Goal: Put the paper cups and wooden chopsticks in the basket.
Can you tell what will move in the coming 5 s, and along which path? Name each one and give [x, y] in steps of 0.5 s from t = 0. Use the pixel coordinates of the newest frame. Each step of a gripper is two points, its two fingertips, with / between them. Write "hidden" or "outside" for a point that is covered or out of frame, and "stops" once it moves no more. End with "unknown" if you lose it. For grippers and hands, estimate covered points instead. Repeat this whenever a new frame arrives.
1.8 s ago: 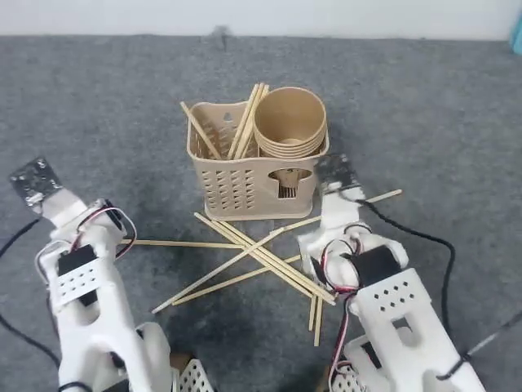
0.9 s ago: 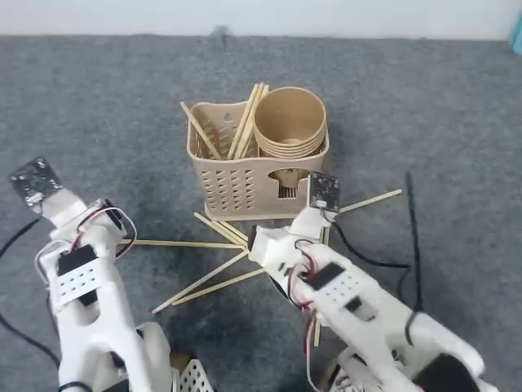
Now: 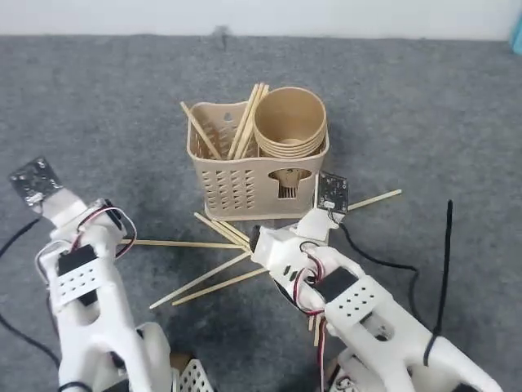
wooden chopstick: [217, 271] [217, 271] [218, 274] [222, 284] [231, 297] [263, 264] [284, 226] [300, 189] [308, 129] [260, 77] [244, 131]
right gripper: [256, 227]/[274, 234] [264, 234]/[280, 243] [269, 236]/[280, 245] [271, 240]/[278, 246] [270, 241]/[277, 246] [306, 208]/[313, 212] [326, 178]/[336, 179] [341, 149]/[354, 149] [339, 101]/[359, 98] [268, 24]/[285, 23] [247, 40]/[263, 36]

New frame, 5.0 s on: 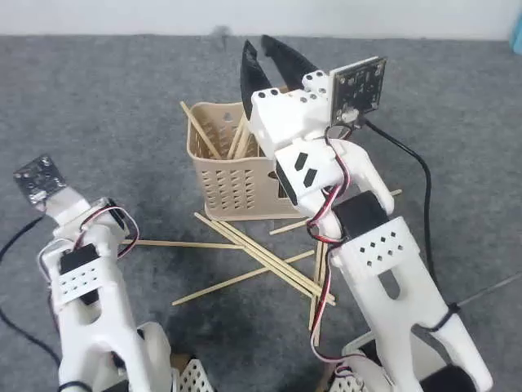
wooden chopstick: [175, 243] [175, 243] [175, 243] [175, 243] [174, 246] [173, 252] [149, 274] [134, 256] [105, 222] [62, 187] [18, 160]
left gripper: [106, 238]/[122, 226] [106, 238]/[122, 226] [106, 242]/[125, 228] [110, 251]/[136, 234] [118, 256]/[143, 240] [121, 254]/[137, 240] [117, 245]/[125, 239] [102, 224]/[109, 219] [75, 193]/[82, 188] [34, 166]/[41, 159] [6, 158]/[8, 150]
right gripper: [247, 40]/[263, 36] [248, 81]/[277, 73] [322, 197]/[348, 191] [332, 270]/[356, 260] [338, 282]/[361, 272] stops

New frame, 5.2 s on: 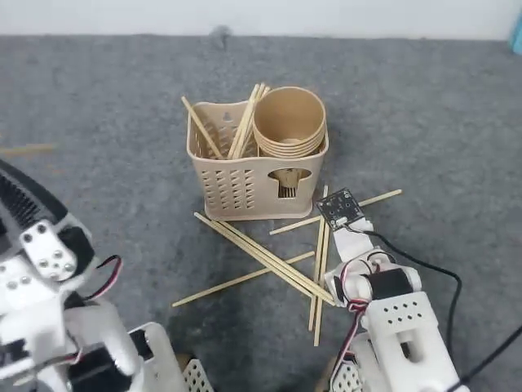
wooden chopstick: [2, 152] [112, 114] [135, 61] [179, 88] [228, 132] [237, 140] stops
left gripper: [0, 160]/[0, 152] [80, 127]/[91, 115] [99, 41]/[109, 33] [156, 60]/[166, 56] [142, 59]/[172, 56] [144, 137]/[173, 132] [163, 213]/[188, 212] [205, 256]/[224, 269] [223, 273]/[241, 292] [228, 272]/[245, 291] [234, 270]/[251, 289]
right gripper: [338, 283]/[361, 273] [338, 283]/[361, 273] [338, 283]/[361, 273] [338, 283]/[361, 273] [338, 283]/[361, 273] [338, 283]/[361, 273] [345, 279]/[368, 271] [360, 271]/[385, 266] [372, 267]/[397, 265] [377, 266]/[402, 266] [376, 265]/[401, 265]

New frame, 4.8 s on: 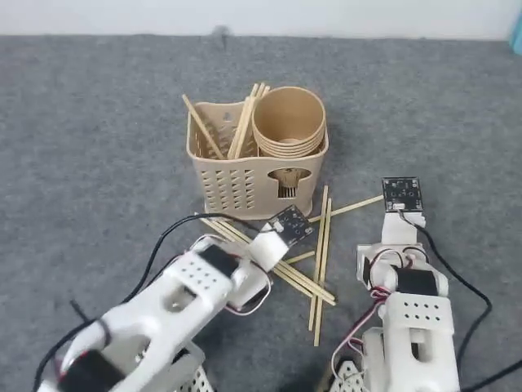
wooden chopstick: [243, 278] [243, 278] [242, 282] [239, 292] [211, 280] [169, 255] [142, 231] [127, 170] [116, 91] [157, 92] [174, 101]
wooden chopstick: [254, 255] [254, 255] [254, 255] [254, 256] [255, 249] [257, 240] stops
wooden chopstick: [272, 262] [272, 262] [272, 262] [272, 262] [276, 253] [281, 242] stops
left gripper: [232, 271]/[249, 290] [237, 269]/[254, 287] [238, 275]/[247, 289] [237, 287]/[240, 296] [210, 276]/[213, 283] [167, 252]/[173, 258] [136, 233]/[142, 238] [121, 187]/[128, 185] [114, 99]/[124, 96] [156, 98]/[167, 96] [173, 106]/[184, 105]

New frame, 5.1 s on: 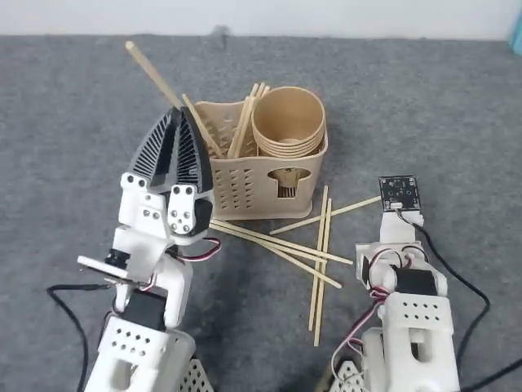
wooden chopstick: [176, 102] [188, 79] [198, 100] [208, 121] [214, 135] stops
wooden chopstick: [257, 240] [257, 240] [257, 240] [257, 240] [257, 240] [257, 240] [257, 240] [257, 240] [257, 240] [258, 248] [312, 253]
wooden chopstick: [281, 242] [281, 242] [281, 242] [281, 242] [281, 242] [281, 242] [281, 242] [281, 242] [281, 242] [280, 248] [332, 258]
left gripper: [175, 107]/[185, 106] [183, 82]/[192, 81] [161, 130]/[173, 126] [139, 177]/[154, 172] [122, 214]/[138, 208] [107, 217]/[122, 209] [121, 232]/[137, 220] [125, 235]/[141, 223] stops
right gripper: [374, 265]/[400, 265] [374, 265]/[400, 265] [374, 265]/[399, 265] [374, 266]/[399, 266] [363, 266]/[386, 262] [317, 265]/[332, 247] [293, 258]/[302, 236] [288, 257]/[295, 236] [290, 256]/[295, 239] [291, 261]/[294, 250] [338, 269]/[343, 259]

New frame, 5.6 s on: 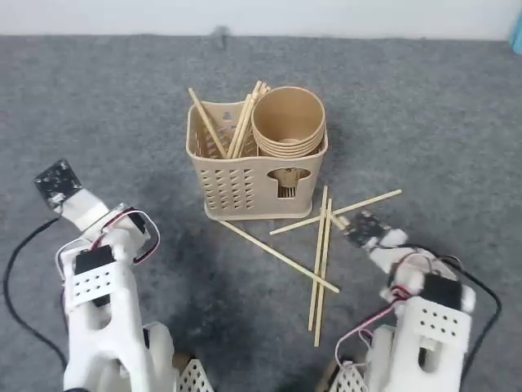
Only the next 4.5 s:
wooden chopstick: [378, 260] [384, 262] [391, 263] [397, 263] [403, 262] [403, 263] [400, 266] stops
wooden chopstick: [395, 269] [403, 272] [411, 276] [414, 277] [415, 278] [413, 279] [410, 281] [411, 282] stops
right gripper: [394, 279]/[401, 270] [400, 282]/[408, 273] [405, 285]/[415, 276] [409, 285]/[418, 277] [412, 284]/[420, 278] [411, 286]/[420, 280] [409, 289]/[417, 283] stops

